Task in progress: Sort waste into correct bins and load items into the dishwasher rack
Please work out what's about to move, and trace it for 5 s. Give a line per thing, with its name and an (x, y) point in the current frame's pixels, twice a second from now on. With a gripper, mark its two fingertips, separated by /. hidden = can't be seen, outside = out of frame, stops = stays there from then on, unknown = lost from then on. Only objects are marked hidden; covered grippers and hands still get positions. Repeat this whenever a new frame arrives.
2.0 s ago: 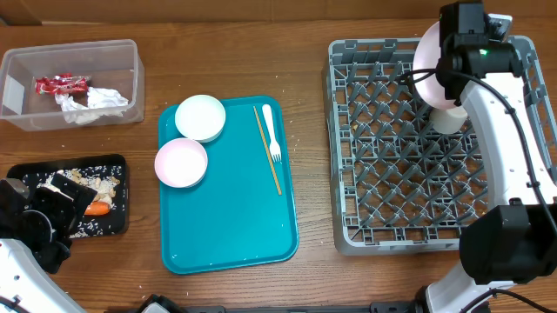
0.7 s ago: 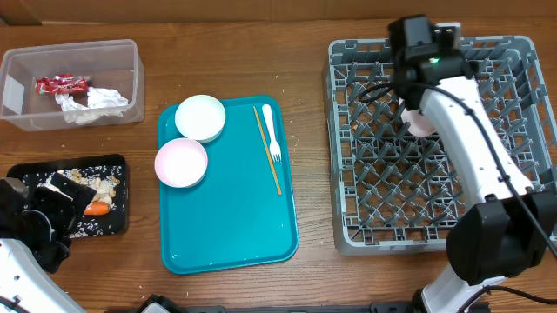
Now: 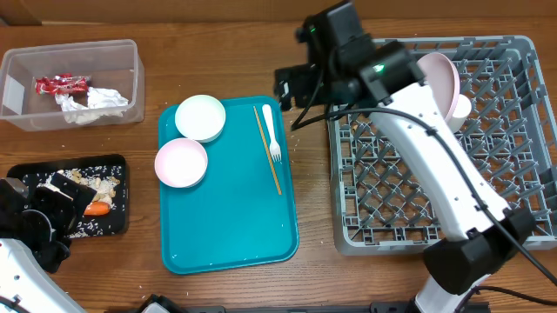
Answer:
wooden chopstick: (267, 150) (267, 150) (267, 150) (267, 151) (265, 152) (264, 148) (296, 121) (327, 93) (344, 79) (340, 92) (347, 109)
robot's right gripper: (272, 95)/(315, 89) (251, 152)/(272, 148) (260, 170)/(279, 168) (264, 173)/(279, 172) (264, 176)/(272, 175) (264, 180)/(264, 180) (277, 166)/(277, 166) (350, 113)/(350, 113) (346, 113)/(346, 113) (344, 123)/(344, 123) (347, 127)/(356, 127)

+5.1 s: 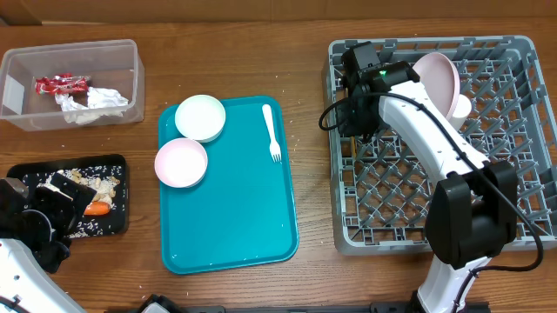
white plastic fork: (272, 133) (272, 133) (272, 133) (272, 133) (272, 133) (271, 133) (265, 134) (264, 136) (269, 136) (322, 97) (348, 97)
robot's right gripper: (348, 130)/(357, 129) (314, 106)/(354, 108) (238, 121)/(278, 113) (244, 136)/(281, 129) (243, 141)/(280, 136) (244, 143)/(277, 139) (256, 143)/(268, 142) (263, 143)/(267, 143) (268, 142)/(268, 142) (339, 91)/(340, 91) (345, 100)/(348, 100)

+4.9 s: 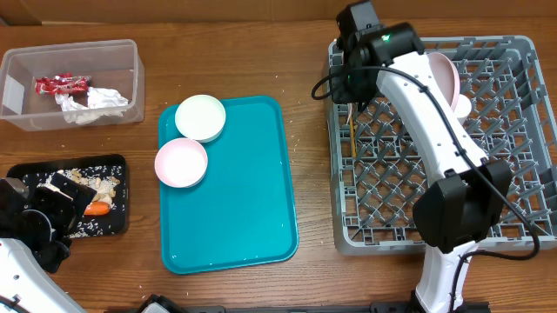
white plastic fork: (350, 90) (340, 121) (340, 121) hidden hidden hidden hidden hidden (339, 122) stops
robot's left gripper: (70, 238)/(94, 191) (70, 238)/(94, 191) (70, 238)/(94, 191) (70, 238)/(94, 191) (70, 238)/(94, 191) (71, 237)/(93, 189) (89, 219)/(116, 177) (104, 203)/(136, 167) (138, 170)/(160, 155) (180, 159)/(213, 152) (190, 164)/(216, 161)
robot's right gripper: (346, 96)/(347, 96) (334, 107)/(361, 105) (286, 111)/(328, 108) (231, 146)/(271, 138) (215, 142)/(255, 130) (216, 142)/(256, 129) (216, 142)/(256, 129) (229, 133)/(271, 123) (317, 80)/(358, 92) (332, 74)/(371, 90) (331, 74)/(371, 90)

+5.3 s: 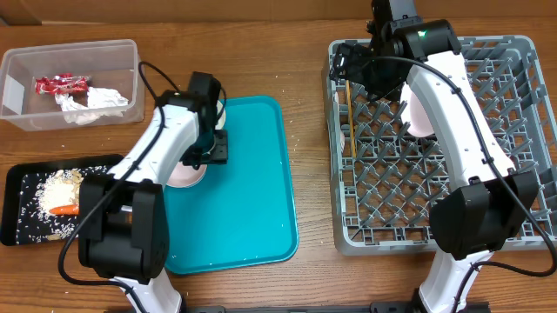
pink bowl: (181, 163) (185, 166) (209, 181) (245, 199) (260, 194) (267, 194) stops
white bowl: (200, 118) (200, 118) (200, 118) (200, 118) (200, 118) (200, 118) (200, 118) (203, 119) (223, 127) (253, 138) (255, 138)
robot's left gripper: (201, 161)/(220, 160) (213, 166)/(215, 166) (236, 186)/(236, 186) (270, 206)/(275, 206) (272, 184)/(291, 184) (244, 155)/(271, 153) (195, 109)/(232, 108) (211, 123)/(236, 125) (248, 135)/(257, 137) (262, 149)/(298, 162) (233, 111)/(277, 113)

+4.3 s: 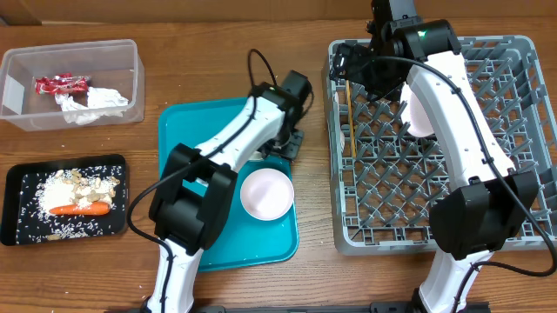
pink bowl: (267, 194) (267, 194) (267, 194) (267, 194) (267, 194) (267, 194) (266, 193) (270, 195) (296, 175) (405, 165) hidden
robot's left gripper: (270, 150)/(287, 155) (254, 121)/(295, 130) (163, 104)/(207, 90) (94, 153)/(133, 122) (36, 176)/(70, 130) stops
robot's right gripper: (331, 74)/(371, 90) (332, 74)/(371, 90) (331, 74)/(371, 90) (329, 76)/(368, 92) (287, 133)/(331, 139) (268, 172)/(310, 167) (279, 188)/(309, 183) (300, 198)/(300, 198) (328, 175)/(329, 175) (444, 172)/(444, 172) (513, 181)/(513, 181)

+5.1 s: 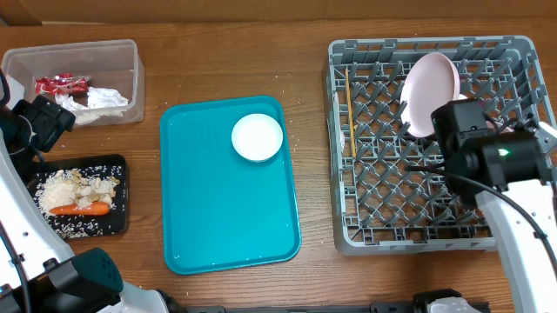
wooden chopstick: (350, 113) (350, 113) (350, 113) (350, 113) (351, 111) (355, 100) stops
white plastic fork: (339, 122) (339, 122) (339, 122) (339, 122) (339, 120) (342, 107) stops
pink bowl: hidden (479, 156) (478, 156) (477, 161) (453, 162) (426, 172) (424, 174) (422, 175) stops
robot's right gripper: (517, 181)/(517, 181) (500, 178)/(501, 178) (497, 177)/(497, 177) (492, 184)/(492, 184) (462, 182)/(463, 182) (425, 196)/(447, 204) (392, 172)/(423, 190) (417, 173)/(424, 177) (424, 172)/(424, 172) (397, 174)/(397, 174) (377, 180)/(378, 180)

